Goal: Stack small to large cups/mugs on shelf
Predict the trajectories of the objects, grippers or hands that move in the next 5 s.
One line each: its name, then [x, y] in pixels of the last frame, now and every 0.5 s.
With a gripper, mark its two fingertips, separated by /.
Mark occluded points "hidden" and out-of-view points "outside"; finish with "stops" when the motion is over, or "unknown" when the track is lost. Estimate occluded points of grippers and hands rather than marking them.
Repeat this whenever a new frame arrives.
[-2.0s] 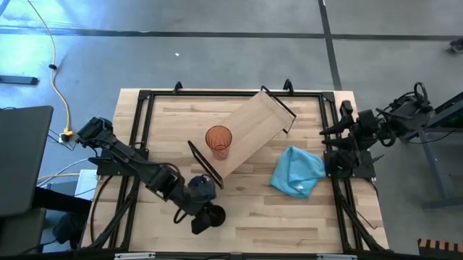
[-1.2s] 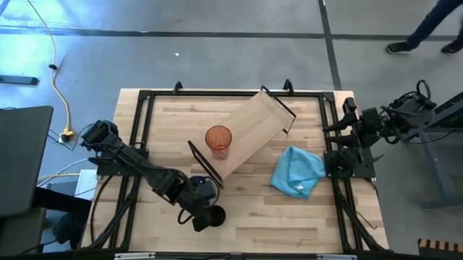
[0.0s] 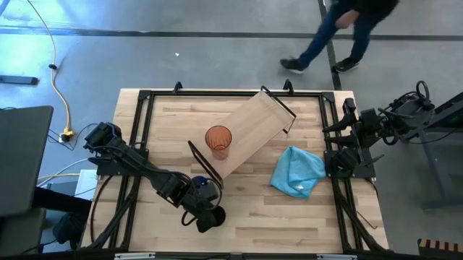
dark grey tumbler: [216, 217] [221, 225] [228, 222] [241, 197] [251, 155] [251, 112] [250, 87] [247, 89] [247, 97] [245, 105] [249, 120]
robot's left gripper: [211, 207]/[214, 214] [217, 213]/[217, 213] [220, 212]/[220, 212] [234, 185]/[234, 185] [244, 140]/[244, 140] [240, 89]/[240, 89] [235, 68]/[235, 68] [236, 76]/[236, 76] [238, 87]/[238, 87] [238, 93]/[238, 93] [246, 108]/[246, 108]
robot's right gripper: [324, 140]/[322, 133] [324, 140]/[322, 133] [323, 141]/[321, 134] [323, 141]/[321, 134] [323, 141]/[321, 134] [319, 141]/[318, 134] [316, 138]/[315, 132] [316, 133]/[315, 126] [315, 133]/[315, 127] [315, 134]/[315, 128] [313, 136]/[313, 129]

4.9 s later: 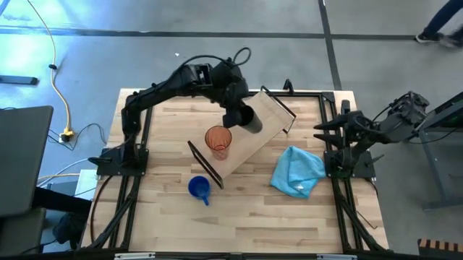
dark grey tumbler: [249, 119] [248, 123] [244, 125] stops
robot's left gripper: [245, 107]/[245, 107] [246, 111]/[246, 111] [241, 113]/[241, 113] [239, 113]/[239, 113] [238, 114]/[238, 114] [238, 114]/[238, 114] [239, 114]/[239, 114] [239, 112]/[239, 115] stops

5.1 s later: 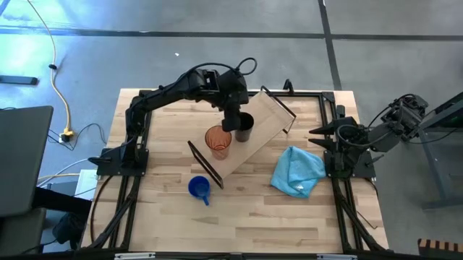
robot's left gripper: [239, 108]/[240, 112] [225, 77]/[227, 82] [184, 82]/[185, 86] [168, 95]/[168, 100] [159, 97]/[158, 103] [148, 89]/[148, 95] [121, 78]/[122, 84] [100, 100]/[99, 106] [129, 122]/[126, 128] [133, 122]/[131, 127] [133, 123]/[131, 128]
robot's right gripper: [309, 140]/[309, 133] [309, 140]/[310, 134] [297, 159]/[298, 153] [268, 188]/[269, 182] [242, 205]/[244, 200] [219, 213]/[221, 208] [211, 205]/[214, 201] [210, 203]/[213, 199] [210, 203]/[213, 198] [210, 201]/[212, 197] [209, 206]/[211, 202]

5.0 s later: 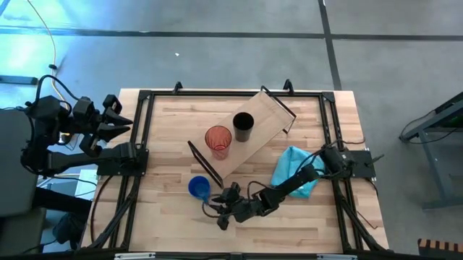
robot's left gripper: [133, 123]/[131, 128] [134, 124]/[132, 128] [135, 127]/[133, 132] [135, 129]/[132, 134] stops
robot's right gripper: [209, 206]/[211, 202] [195, 210]/[197, 205] [194, 211]/[197, 207] [193, 213]/[195, 208] [190, 210]/[193, 207] [184, 209]/[188, 207] [187, 193]/[191, 192] [188, 196]/[190, 195] [195, 204]/[197, 202] [200, 205]/[204, 204] [199, 202]/[208, 203]

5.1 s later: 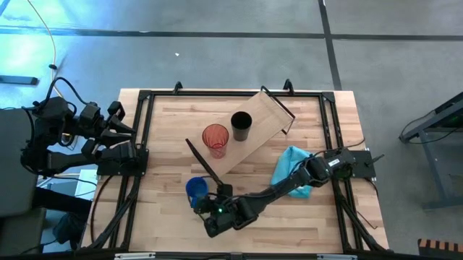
blue mug: [197, 190] [197, 190] [197, 190] [197, 190] [197, 190] [197, 190] [201, 194] [203, 199] [201, 207] [220, 206] [240, 205]
robot's right gripper: [199, 199]/[207, 200] [200, 194]/[207, 196] [200, 193]/[208, 194] [202, 192]/[209, 194] [202, 192]/[209, 193] [202, 193]/[210, 194] [204, 199]/[212, 201] [206, 204]/[211, 205] [211, 207]/[211, 207] [221, 213]/[221, 213] [250, 213]/[250, 213]

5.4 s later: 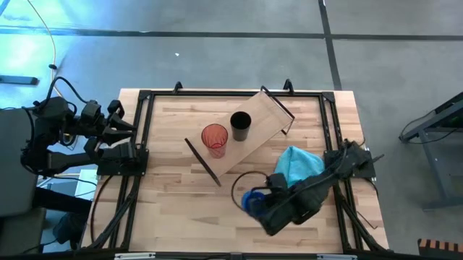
blue mug: [254, 204] [269, 178] [282, 151] [296, 125] [290, 118] [283, 114] [276, 111] [269, 109] [265, 110] [264, 113] [263, 113]
robot's left gripper: [137, 129]/[135, 134] [138, 122]/[136, 127] [145, 117]/[144, 121] [153, 116]/[152, 120] stops
robot's right gripper: [267, 202]/[267, 202] [289, 180]/[289, 180] [304, 145]/[304, 145] [310, 120]/[310, 120] [306, 112]/[306, 112] [290, 100]/[290, 100] [275, 94]/[275, 94] [276, 101]/[276, 101] [275, 104]/[275, 104] [272, 106]/[272, 106] [272, 106]/[272, 106]

